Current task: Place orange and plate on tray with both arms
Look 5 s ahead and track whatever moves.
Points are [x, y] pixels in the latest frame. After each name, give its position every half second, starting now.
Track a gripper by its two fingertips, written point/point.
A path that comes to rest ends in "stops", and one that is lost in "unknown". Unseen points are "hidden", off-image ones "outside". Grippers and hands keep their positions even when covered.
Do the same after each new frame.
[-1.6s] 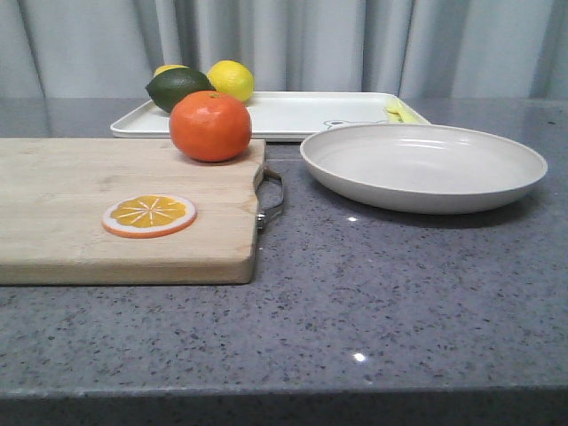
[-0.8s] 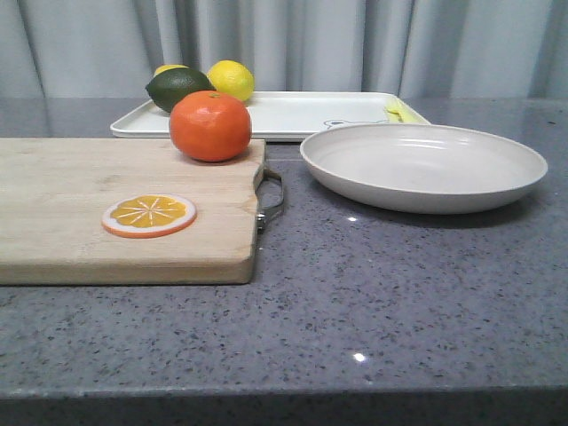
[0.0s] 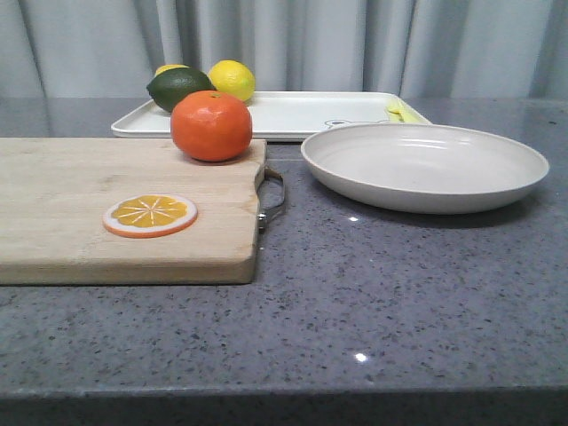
robot's left gripper: outside outside outside outside outside [104, 0]/outside [204, 63]/[246, 62] [200, 63]/[242, 66] [207, 106]/[247, 113] [209, 122]/[248, 130] [212, 123]/[246, 130]

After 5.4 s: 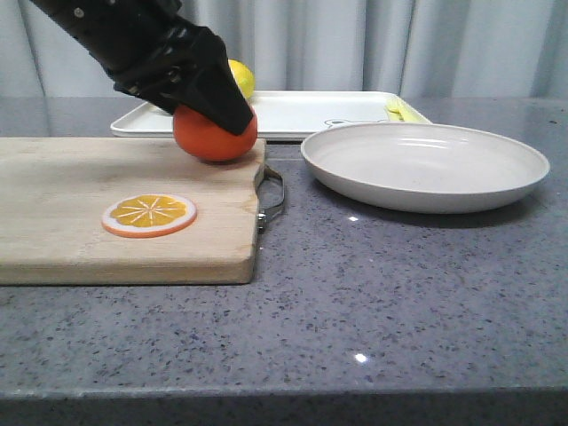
whole orange: [215, 126] [323, 77] [387, 108] [409, 144] stops
robot's left gripper: [221, 124]/[252, 129] [327, 29]/[365, 28] [391, 102]/[433, 109] [409, 131]/[453, 141] [406, 130]/[460, 142] outside outside outside outside/[11, 9] stops
robot's right gripper: outside outside outside outside outside outside outside outside outside [499, 134]/[550, 143] [489, 160]/[539, 171]

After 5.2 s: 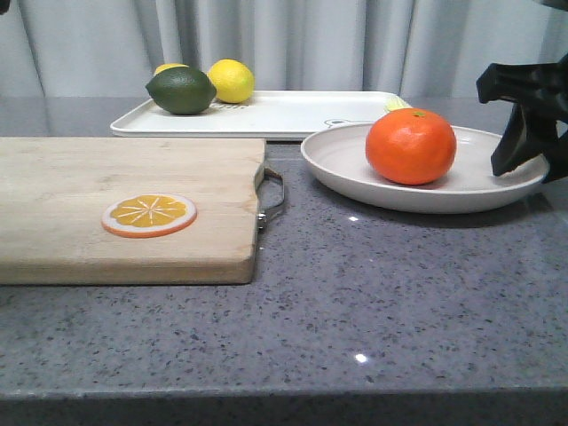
whole orange: [411, 146] [396, 147] [375, 94] [332, 56] [300, 55] [295, 90] [299, 94] stops
round white plate: [424, 168] [411, 170] [390, 117] [341, 77] [306, 72] [300, 103] [305, 106] stops
robot's left gripper: outside/[10, 5] outside/[10, 5] outside/[10, 5] outside/[10, 5] outside/[11, 6] outside/[11, 6] outside/[11, 6] outside/[11, 8] outside/[12, 13] outside/[18, 24] outside/[18, 11]
robot's right gripper: [492, 166]/[534, 175] [501, 164]/[506, 166] [480, 110]/[486, 112] [413, 30]/[417, 32] [370, 69]/[373, 71] [360, 97]/[363, 98] [365, 107]/[368, 108] [364, 108]/[367, 110] [353, 94]/[381, 106] outside outside

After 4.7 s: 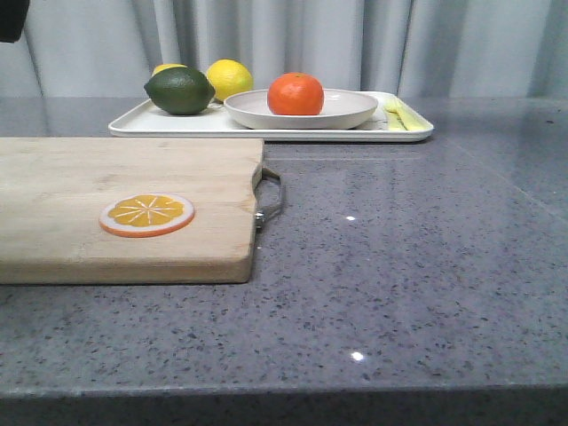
robot's left gripper: outside/[22, 31] outside outside stops

